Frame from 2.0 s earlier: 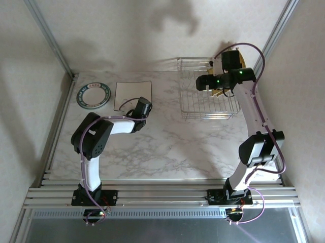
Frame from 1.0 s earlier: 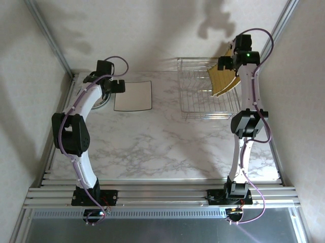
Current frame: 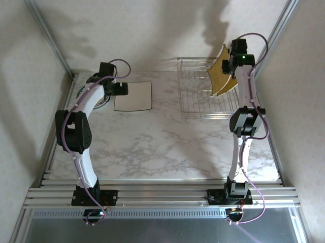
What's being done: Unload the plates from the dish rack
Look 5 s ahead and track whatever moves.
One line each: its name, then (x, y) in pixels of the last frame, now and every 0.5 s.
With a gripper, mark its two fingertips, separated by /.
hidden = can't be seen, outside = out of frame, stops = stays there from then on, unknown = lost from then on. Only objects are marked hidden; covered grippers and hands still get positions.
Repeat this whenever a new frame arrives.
square woven bamboo plate: (221, 72) (221, 72) (223, 61) (212, 61) (192, 68) (173, 76) (159, 77) (155, 77) (155, 78) (152, 78) (141, 76)
robot's left gripper: (107, 91)/(124, 90) (106, 92)/(123, 92) (106, 94)/(123, 93) (106, 94)/(123, 93) (108, 95)/(125, 93) (130, 90)/(141, 87) (138, 84)/(143, 82) (140, 85)/(143, 83) (140, 85)/(141, 84) (140, 82)/(140, 82) (128, 83)/(129, 82)
robot's right gripper: (227, 70)/(232, 70) (228, 71)/(230, 71) (235, 66)/(237, 66) (227, 63)/(230, 63) (198, 82)/(199, 83) (188, 86)/(188, 87) (177, 87)/(177, 88) (173, 87)/(174, 88) (172, 87)/(172, 88) (169, 78)/(176, 86) (188, 75)/(200, 81)

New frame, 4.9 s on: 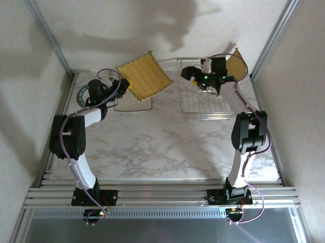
square woven bamboo plate: (145, 76) (128, 73) (129, 80) (131, 86) (132, 92) (133, 93) (133, 95) stops
robot's left gripper: (132, 82)/(132, 81) (120, 83)/(120, 83) (125, 91)/(125, 90) (127, 101)/(127, 100) (130, 101)/(130, 100) (130, 102)/(131, 101) (129, 105)/(130, 98) (129, 108)/(134, 94) (127, 113)/(135, 99) stops
robot's right gripper: (181, 75)/(192, 82) (202, 80)/(219, 82) (206, 83)/(224, 83) (205, 86)/(223, 86) (205, 87)/(223, 87) (204, 88)/(222, 88) (205, 87)/(223, 87) (204, 87)/(222, 87) (205, 86)/(223, 86) (206, 85)/(224, 86) (209, 84)/(227, 85)

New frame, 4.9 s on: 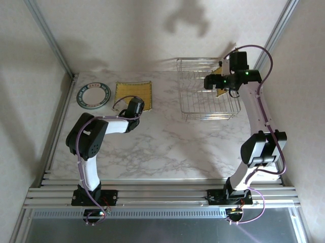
square woven bamboo plate: (230, 73) (230, 73) (230, 73) (229, 73) (228, 73) (230, 70) (232, 66) (210, 71) (187, 76) (167, 79) (159, 79)
robot's left gripper: (128, 113)/(136, 100) (112, 83)/(129, 77) (108, 85)/(126, 85) (108, 87)/(125, 87) (108, 87)/(125, 87) (108, 88)/(125, 88) (108, 91)/(125, 90) (107, 89)/(124, 89) (110, 89)/(127, 88) (115, 87)/(131, 86) (136, 86)/(143, 84)
robot's right gripper: (208, 84)/(226, 85) (224, 72)/(243, 74) (234, 74)/(252, 77) (235, 69)/(247, 72) (240, 71)/(244, 72) (240, 72)/(242, 73) (244, 66)/(246, 66) (231, 61)/(233, 61) (202, 78)/(203, 79) (188, 86)/(189, 87) (180, 87)/(181, 87)

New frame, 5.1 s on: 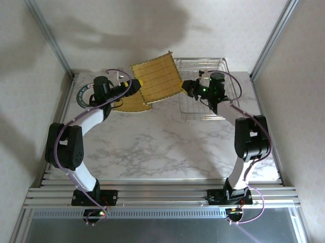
square woven bamboo plate: (157, 78) (156, 79) (154, 80) (153, 80) (156, 78) (156, 77) (155, 78) (154, 78) (153, 79) (145, 80) (132, 81)
robot's left gripper: (137, 84)/(143, 82) (142, 86)/(144, 84) (143, 88)/(146, 86) (143, 90)/(145, 88) (139, 88)/(140, 86) (138, 87)/(140, 85) (139, 86)/(140, 84) (141, 88)/(142, 86) (141, 87)/(142, 86) (132, 86)/(132, 86) (124, 91)/(125, 90)
robot's right gripper: (179, 85)/(180, 86) (176, 85)/(177, 85) (175, 82)/(176, 83) (176, 82)/(176, 83) (179, 81)/(179, 82) (178, 81)/(179, 82) (176, 81)/(177, 82) (175, 81)/(176, 82) (174, 78)/(178, 83) (189, 71)/(198, 79) (209, 83)/(226, 85)

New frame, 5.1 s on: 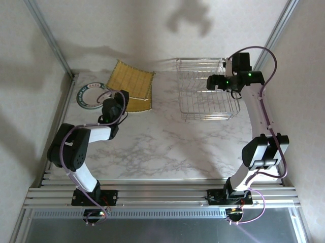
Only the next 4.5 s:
square woven bamboo plate: (130, 81) (128, 87) (130, 91) (130, 92) (131, 95) stops
robot's left gripper: (126, 91)/(126, 90) (127, 96)/(127, 95) (129, 101)/(129, 100) (129, 102)/(129, 101) (129, 106)/(129, 100) (129, 109)/(131, 96) (128, 114)/(135, 101) (130, 113)/(139, 101) (128, 107)/(140, 98) (82, 121)/(100, 113)
robot's right gripper: (210, 85)/(229, 87) (212, 92)/(231, 92) (211, 95)/(229, 95) (209, 95)/(228, 96) (209, 96)/(227, 96) (208, 96)/(227, 96) (208, 95)/(227, 95) (208, 97)/(226, 98) (208, 103)/(226, 103) (208, 119)/(226, 119)

